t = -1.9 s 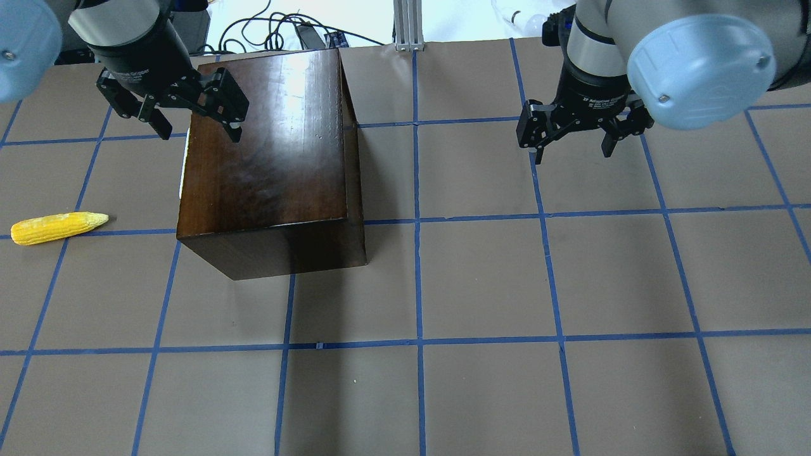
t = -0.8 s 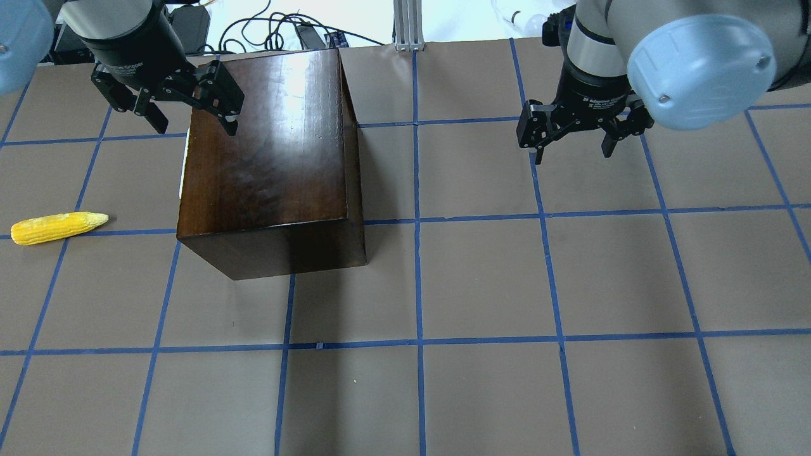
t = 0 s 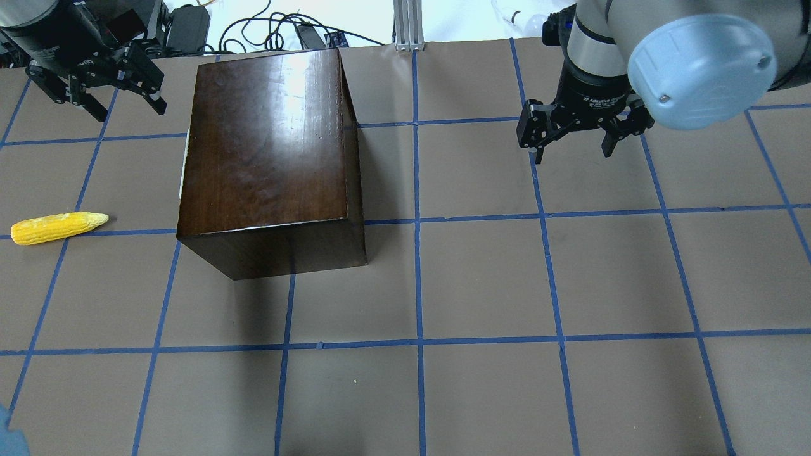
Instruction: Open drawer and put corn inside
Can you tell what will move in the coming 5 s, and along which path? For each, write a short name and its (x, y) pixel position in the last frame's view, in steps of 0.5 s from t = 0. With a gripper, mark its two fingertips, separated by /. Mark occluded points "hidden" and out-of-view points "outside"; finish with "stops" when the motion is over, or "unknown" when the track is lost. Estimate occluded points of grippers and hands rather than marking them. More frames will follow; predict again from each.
robot's left gripper: (108, 118)/(163, 110) (106, 133)/(151, 121) (118, 158)/(159, 142) (132, 169)/(169, 150) (140, 171)/(176, 151) (145, 173)/(180, 153) (151, 179)/(186, 159) (158, 183)/(192, 164) stops

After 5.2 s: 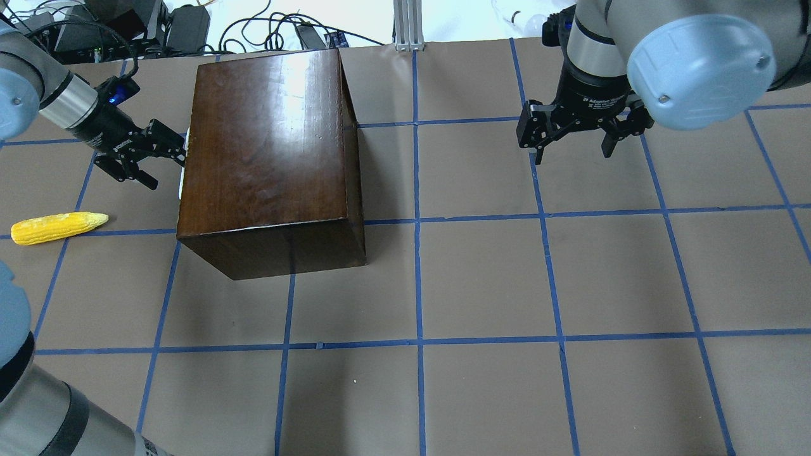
wooden drawer with handle: (246, 166) (243, 166) (233, 168) (222, 169) (207, 170) (193, 171) (183, 173) (178, 174) (175, 174) (168, 174) (165, 175)
robot's left gripper: (160, 186)/(194, 169) (157, 184)/(191, 168) (146, 183)/(182, 169) (132, 184)/(169, 170) (119, 185)/(156, 171) (101, 189)/(138, 175) (91, 193)/(128, 179) (86, 193)/(124, 180) (83, 192)/(121, 180) (76, 192)/(114, 180) (70, 193)/(109, 181)

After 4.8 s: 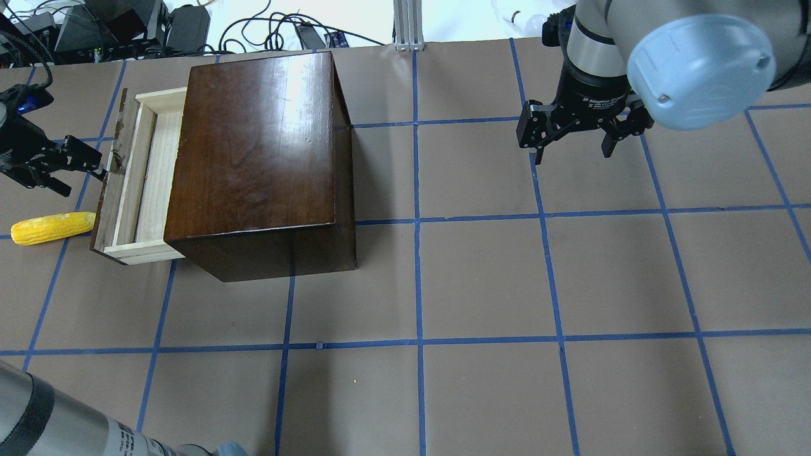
robot's left gripper: (72, 193)/(110, 181) (63, 193)/(102, 181) (28, 188)/(72, 181) (8, 195)/(49, 194) outside/(40, 200) outside/(33, 208) (5, 211)/(34, 234) (29, 207)/(43, 239) (41, 201)/(48, 236) (51, 207)/(55, 242) (54, 211)/(58, 246)

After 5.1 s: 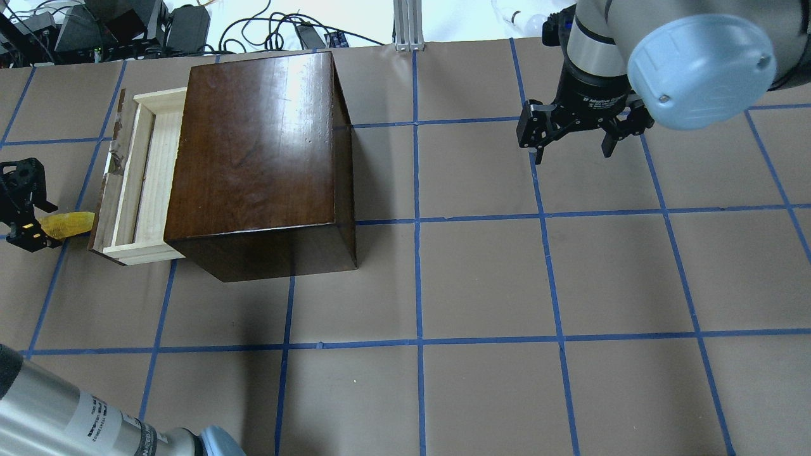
yellow corn cob: (58, 228) (57, 223) (47, 213) (32, 193) (19, 157) (37, 136) (68, 126) (102, 135) (137, 144) (143, 157) (144, 165)
robot's left gripper: (55, 211)/(59, 246) (57, 219)/(59, 235) (48, 211)/(50, 228) (27, 192)/(30, 203) (8, 161)/(15, 171) (32, 138)/(43, 145) (72, 129)/(86, 132) (105, 135)/(120, 134) (135, 152)/(150, 149) (143, 165)/(157, 162) (140, 169)/(154, 167)

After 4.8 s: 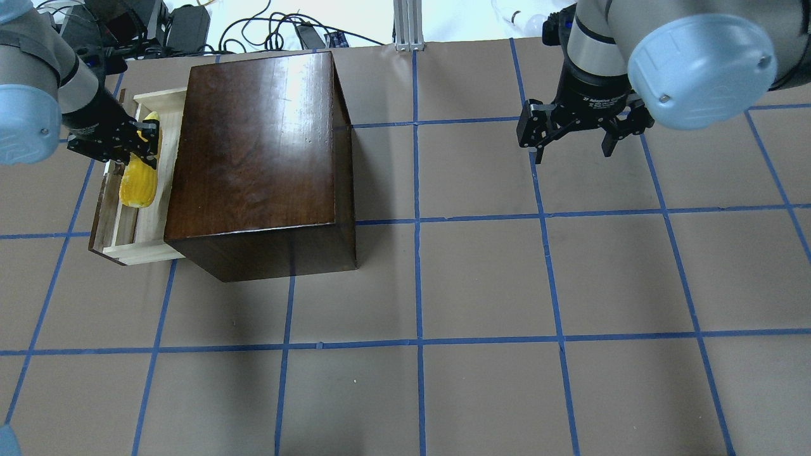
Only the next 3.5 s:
yellow corn cob: (142, 162) (149, 169) (152, 176) stops
robot's left gripper: (141, 168)/(155, 166) (133, 168)/(158, 164) (109, 160)/(162, 152) (103, 151)/(159, 144) (142, 138)/(203, 132) (174, 129)/(240, 126) (172, 131)/(241, 130) (169, 141)/(238, 141)

